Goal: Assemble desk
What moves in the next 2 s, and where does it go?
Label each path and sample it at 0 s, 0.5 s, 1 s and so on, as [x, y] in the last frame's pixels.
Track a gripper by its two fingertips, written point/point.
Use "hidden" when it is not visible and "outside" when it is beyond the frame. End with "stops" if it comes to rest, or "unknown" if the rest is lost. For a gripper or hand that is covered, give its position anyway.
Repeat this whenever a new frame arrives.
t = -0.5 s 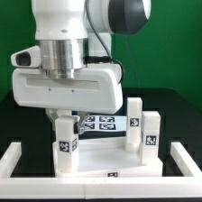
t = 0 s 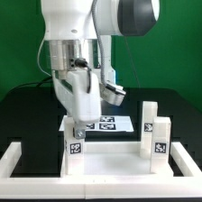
white desk top: [116, 163] [122, 163] [126, 163] stops
white desk leg: [74, 146] [80, 146] [84, 146] stops
white desk leg: [161, 146] [167, 146] [171, 146] stops
white desk leg: [149, 130] [155, 130] [159, 130] stops
white desk leg: [76, 130] [82, 130] [86, 130] stops
gripper: [73, 132]/[78, 136] [89, 132]/[86, 137] [90, 132]/[86, 137] [94, 124]/[88, 132] [101, 101]/[93, 106]

